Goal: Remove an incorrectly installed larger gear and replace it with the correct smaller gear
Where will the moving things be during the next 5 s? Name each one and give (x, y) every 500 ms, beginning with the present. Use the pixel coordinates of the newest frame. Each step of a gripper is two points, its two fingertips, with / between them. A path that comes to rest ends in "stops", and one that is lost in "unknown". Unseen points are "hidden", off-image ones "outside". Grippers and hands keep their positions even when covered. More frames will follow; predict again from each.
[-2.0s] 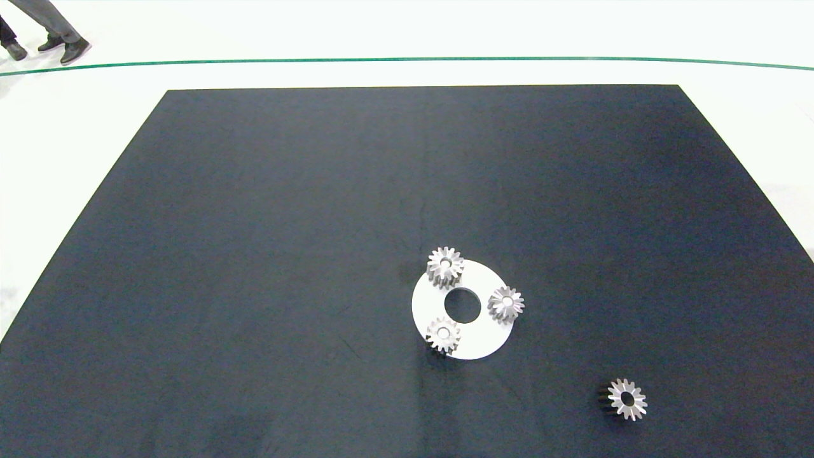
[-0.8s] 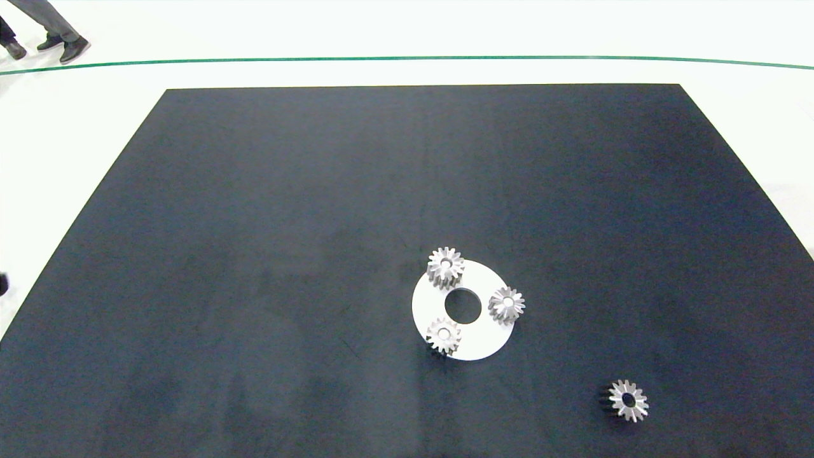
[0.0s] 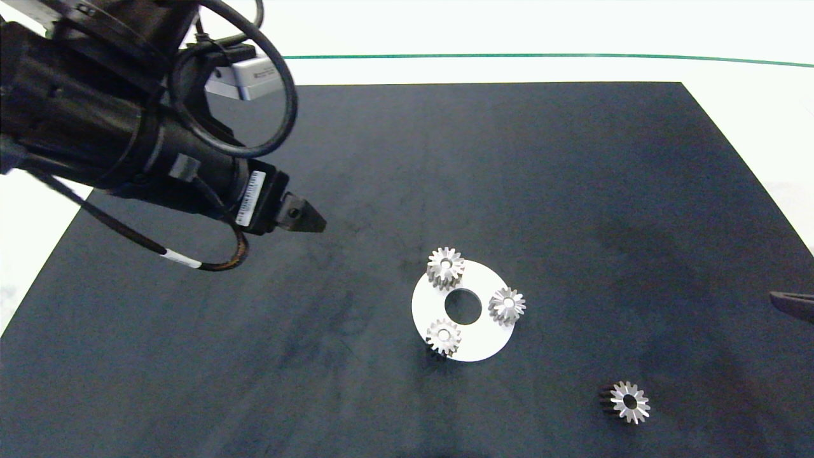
robot's left gripper: (239, 192)/(314, 222) (312, 216)/(379, 256) (372, 235)/(431, 288) (382, 280)/(426, 339) (382, 289)/(431, 346) (374, 279)/(435, 336) (410, 222)/(484, 260) (411, 235)/(478, 270) (421, 243)/(484, 278) (421, 249)/(477, 281) (426, 254)/(471, 281)
robot's right gripper: (783, 292)/outside (762, 283)/outside (768, 284)/outside (768, 287)/outside (770, 290)/outside (787, 294)/outside (799, 295)/outside (798, 297)/outside stops

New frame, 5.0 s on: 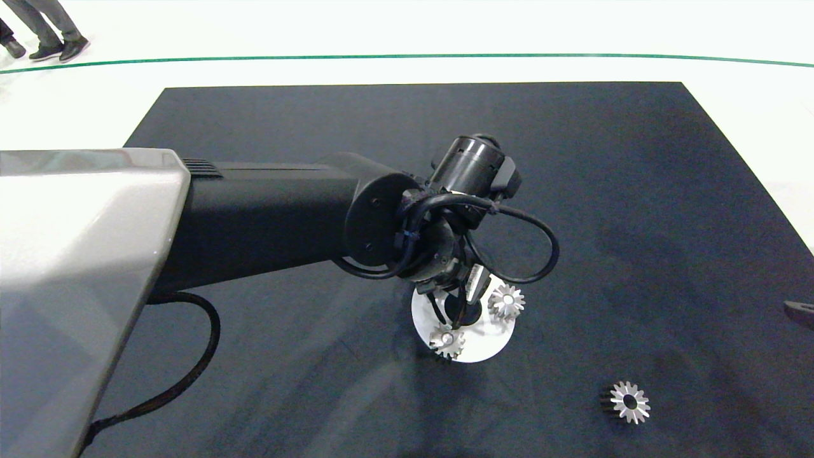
robot's left gripper: (426, 254)/(471, 281) (429, 257)/(466, 279) (434, 263)/(460, 280) (438, 266)/(455, 277) (441, 268)/(449, 274) (439, 266)/(440, 266) (404, 260)/(404, 260) (317, 260)/(378, 290) (300, 258)/(366, 286) (200, 243)/(282, 261) outside/(98, 211)
robot's right gripper: (794, 300)/outside (793, 299)/outside (794, 299)/outside (795, 299)/outside (795, 299)/outside (796, 299)/outside (800, 299)/outside (800, 300)/outside (788, 305)/outside (750, 344)/(809, 277) (669, 420)/(709, 336)

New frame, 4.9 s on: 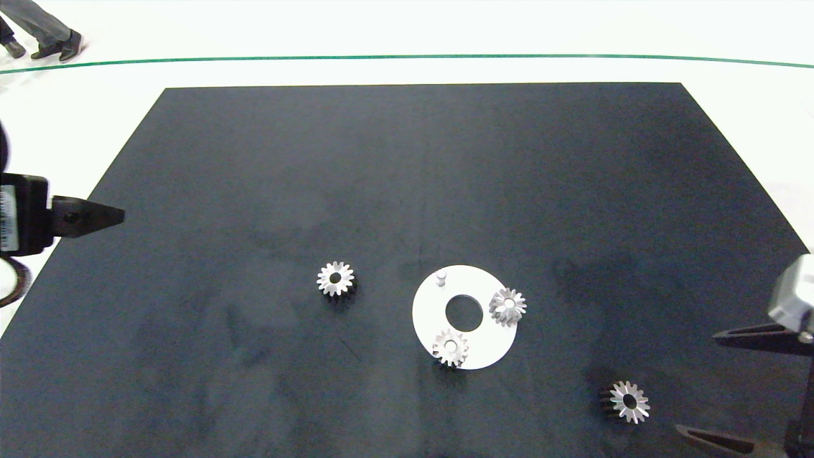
smaller silver gear: (627, 402) (627, 402) (627, 402) (627, 402) (625, 400) (625, 399) (630, 401) (637, 380) (568, 286) (497, 258) hidden
robot's left gripper: outside/(113, 214) outside/(37, 196) outside/(5, 184) outside outside outside stops
robot's right gripper: (679, 418)/(719, 334) (619, 422)/(656, 344) (611, 433)/(640, 364) (612, 429)/(636, 374) (610, 411)/(631, 371) (615, 410)/(631, 380) (625, 404)/(635, 384) (633, 386)/(638, 376) (575, 284)/(578, 280) (492, 251)/(495, 247) (468, 276)/(470, 273)

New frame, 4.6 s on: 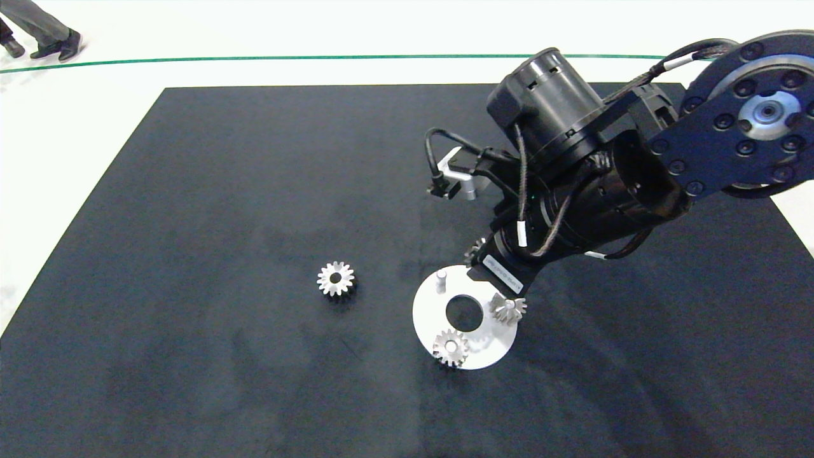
robot's right gripper: (485, 253)/(488, 250) (466, 281)/(468, 277) (470, 285)/(472, 282) (454, 266)/(457, 263) (449, 266)/(451, 263) stops

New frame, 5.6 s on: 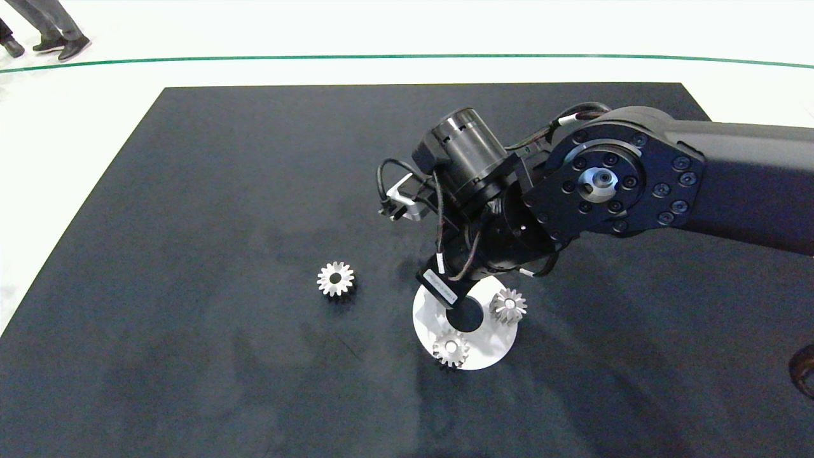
robot's right gripper: (441, 265)/(444, 262) (441, 265)/(444, 262) (444, 265)/(446, 262) (442, 266)/(445, 263) (439, 265)/(442, 262) (438, 268)/(441, 265) (441, 272)/(444, 268) (445, 271)/(448, 268) (446, 273)/(449, 270) (442, 269)/(444, 266) (419, 294)/(465, 244)

